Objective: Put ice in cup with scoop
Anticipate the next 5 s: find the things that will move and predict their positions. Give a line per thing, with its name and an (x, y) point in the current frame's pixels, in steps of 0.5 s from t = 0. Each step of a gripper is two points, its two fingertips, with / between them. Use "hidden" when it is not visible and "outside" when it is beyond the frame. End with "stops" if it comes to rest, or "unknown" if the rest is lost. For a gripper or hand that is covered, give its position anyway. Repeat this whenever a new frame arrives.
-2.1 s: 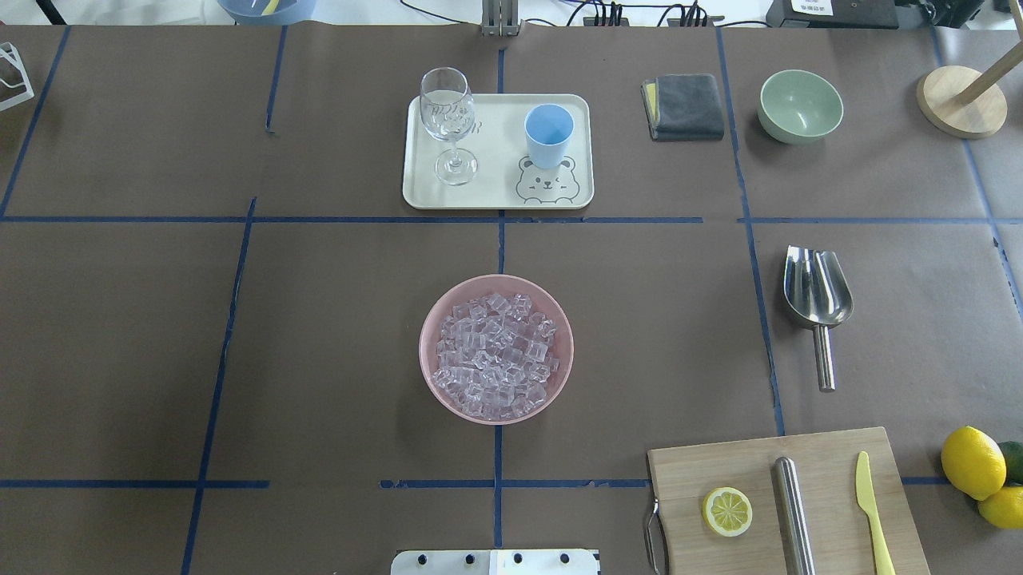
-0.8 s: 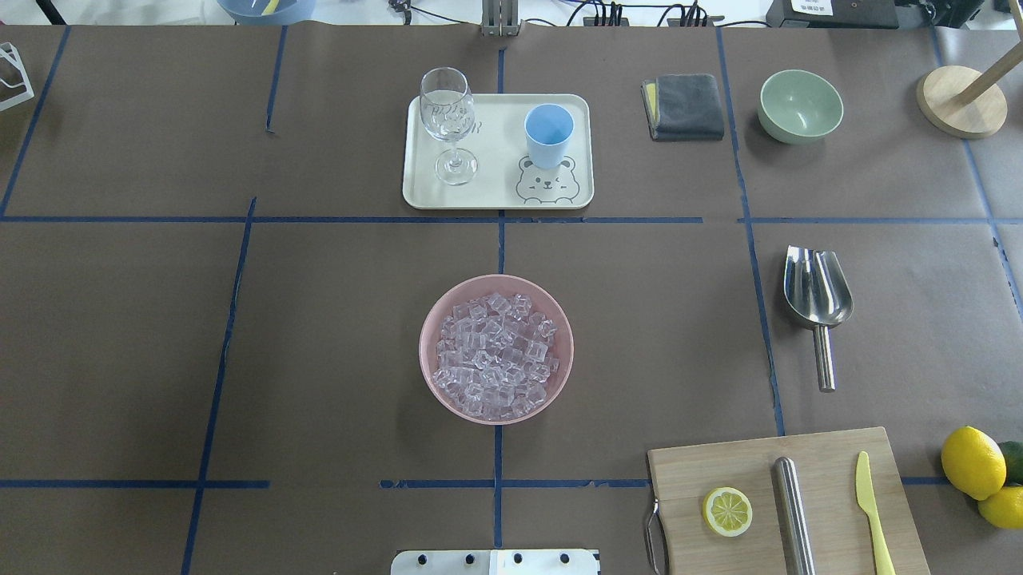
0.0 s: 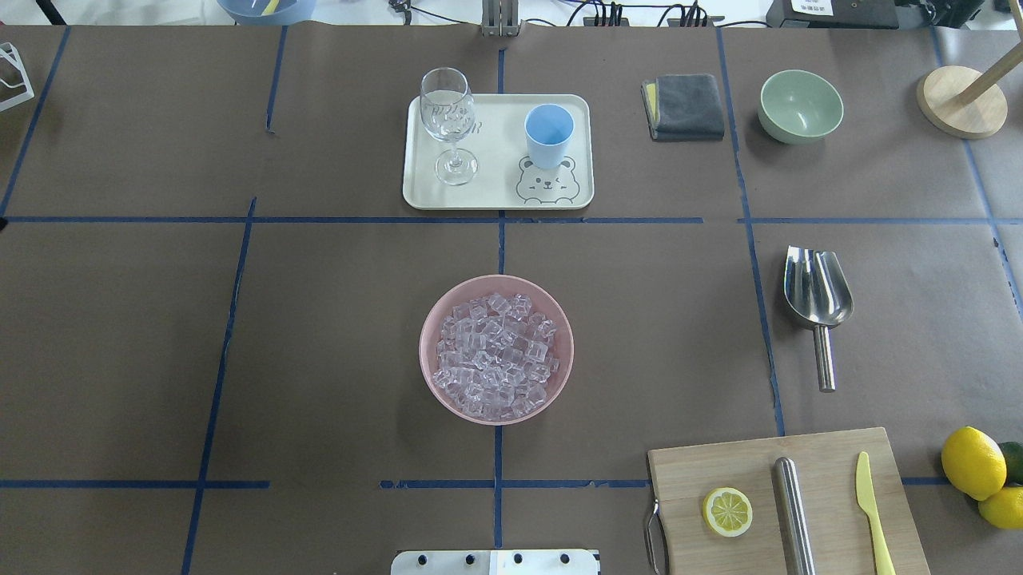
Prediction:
robot's left gripper: (52, 201)/(79, 244) (204, 217)/(211, 272) (313, 256)/(312, 316) (374, 285)/(372, 345) (392, 313)/(387, 372) (408, 317)/(405, 377) stops
robot's right gripper: outside outside outside (1021, 233)/outside (971, 252)/(1021, 247) (910, 279)/(967, 280) (841, 313)/(904, 315) (795, 345)/(859, 351) (789, 352)/(850, 357) (787, 363)/(839, 367) (804, 358)/(819, 359)

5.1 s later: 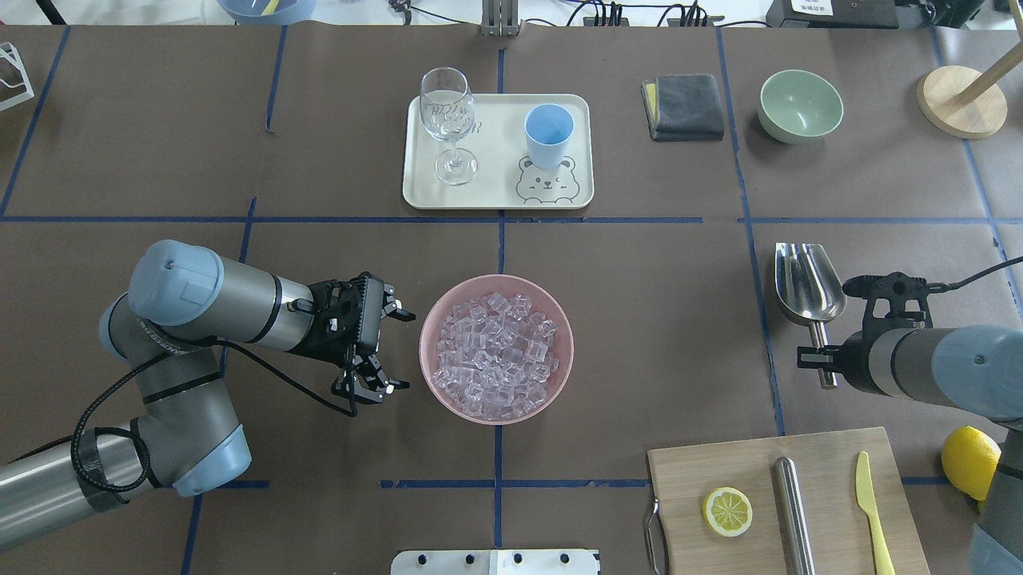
metal ice scoop: (810, 300) (802, 294) (742, 306) (677, 319) (634, 330) (619, 339) (604, 348) (595, 353) hidden (573, 341) (566, 341)
robot's right gripper: (804, 357)/(818, 358) (800, 358)/(814, 357) (776, 376)/(790, 372) (735, 401)/(746, 393) (656, 386)/(668, 375) (638, 376)/(648, 361) (661, 370)/(667, 352) (656, 367)/(661, 348) (643, 361)/(649, 342) (639, 353)/(644, 334) (634, 354)/(639, 336)

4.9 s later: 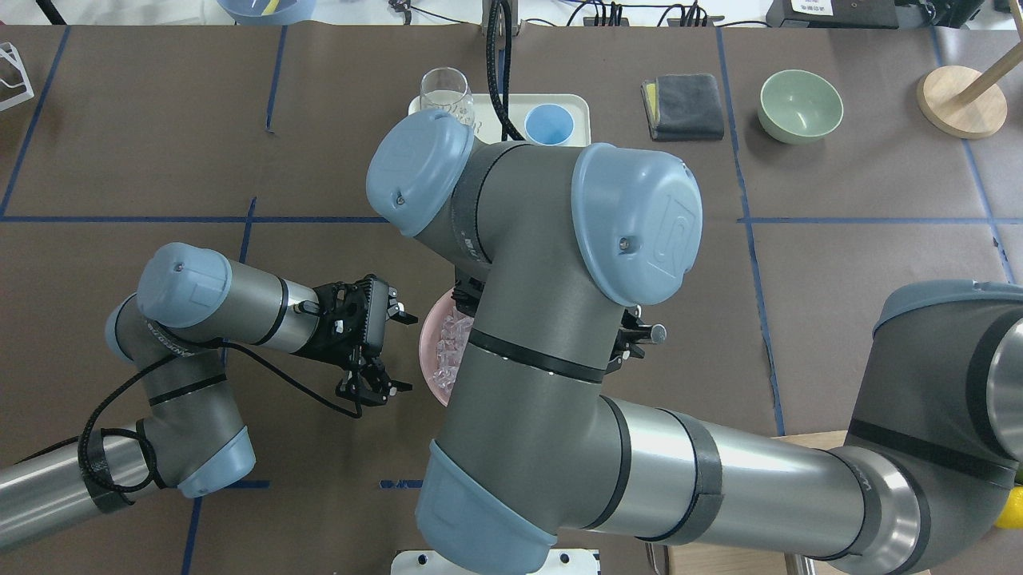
metal ice scoop: (567, 340) (554, 346) (541, 351) (539, 353) (534, 357) (533, 358) (531, 360) (530, 357) (526, 349) (522, 343) (523, 336)
robot's right gripper: (636, 353)/(641, 335) (621, 364)/(625, 346) (605, 369)/(609, 351) (610, 371)/(613, 354) (623, 374)/(626, 358) (613, 376)/(616, 361) (610, 383)/(612, 368) (608, 382)/(610, 367) (597, 373)/(599, 359) stops

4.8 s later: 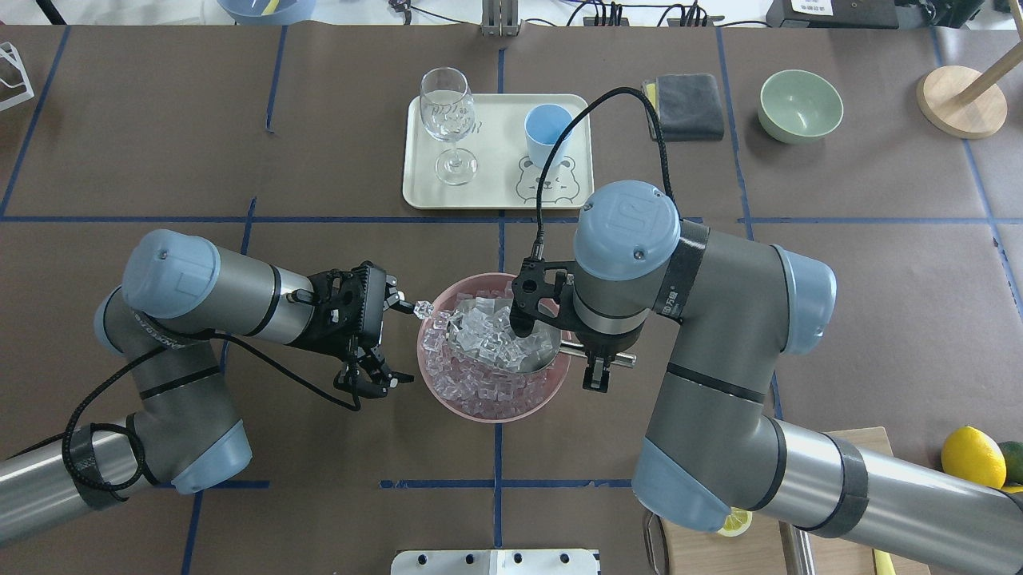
metal ice scoop: (521, 339) (527, 333) (534, 324) (546, 308) (568, 276) (590, 245) (635, 213) (620, 194) (608, 176) (603, 163) (593, 153)
robot's left gripper: (413, 313)/(407, 376) (408, 310)/(403, 373) (411, 309)/(405, 372) (422, 306)/(416, 370) (420, 303)/(412, 368) (390, 276)/(383, 340) (348, 248)/(342, 311) (277, 205)/(270, 265) (210, 197)/(194, 256) (130, 158)/(133, 214) (51, 143)/(70, 197)
robot's right gripper: (595, 369)/(597, 354) (601, 366)/(604, 351) (613, 358)/(617, 343) (622, 355)/(626, 340) (631, 344)/(636, 329) (640, 318)/(651, 306) (673, 288)/(685, 279) (662, 264)/(675, 256) (639, 244)/(652, 237) (634, 230)/(646, 223) (625, 222)/(637, 216)

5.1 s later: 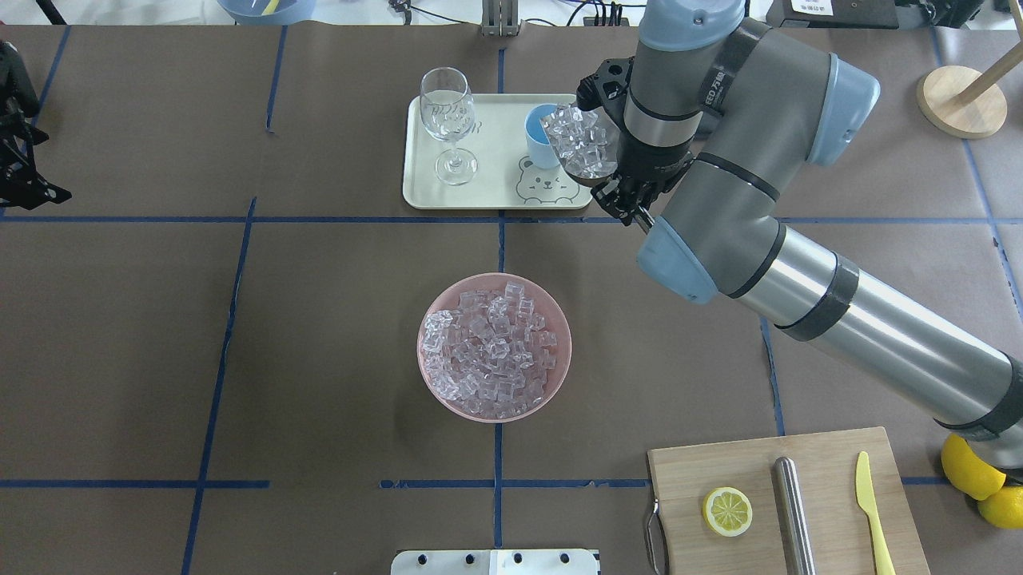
robot's left gripper: (44, 143)/(64, 197) (24, 148)/(46, 201) (16, 154)/(41, 206) (3, 158)/(29, 209) outside/(23, 214) outside/(22, 216) outside/(18, 220) outside/(17, 220) outside/(17, 219) outside outside
robot's right gripper: (623, 221)/(636, 215) (620, 213)/(632, 207) (626, 211)/(638, 204) (627, 202)/(640, 195) (625, 189)/(637, 182) (633, 188)/(646, 180) (634, 181)/(647, 173) (638, 180)/(651, 172) (639, 179)/(652, 170) (653, 181)/(666, 172) (734, 187)/(747, 179)

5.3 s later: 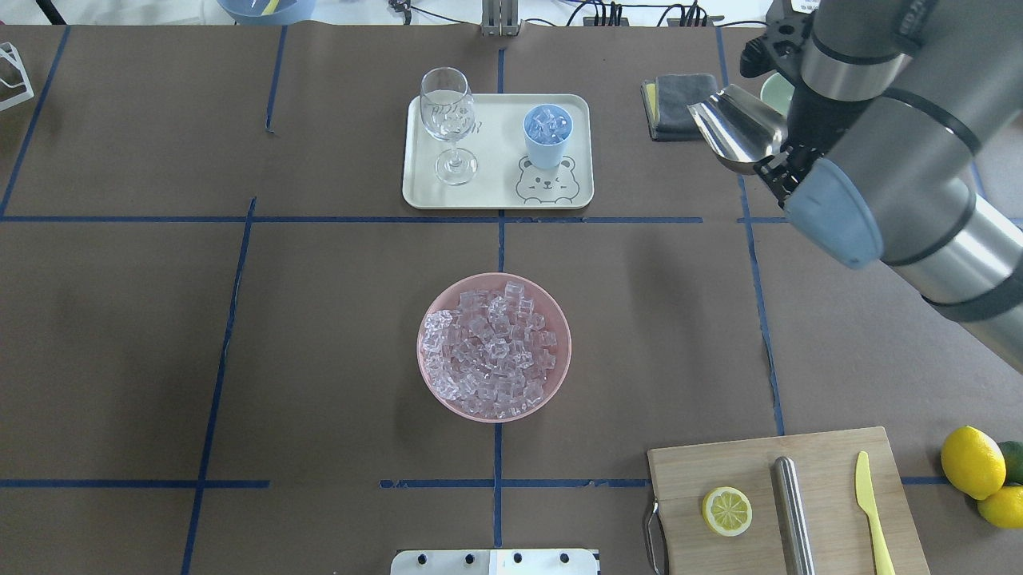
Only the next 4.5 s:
metal ice scoop: (748, 139) (816, 192) (826, 244) (820, 278) (813, 292) (813, 294) stops
robot's right gripper: (782, 211)/(797, 204) (824, 267)/(839, 265) (825, 319)/(840, 319) (815, 353)/(829, 352) (815, 361)/(829, 361) (813, 363)/(827, 363) (812, 367)/(827, 366) (802, 368)/(832, 367) (787, 352)/(850, 349) (868, 286)/(937, 292)

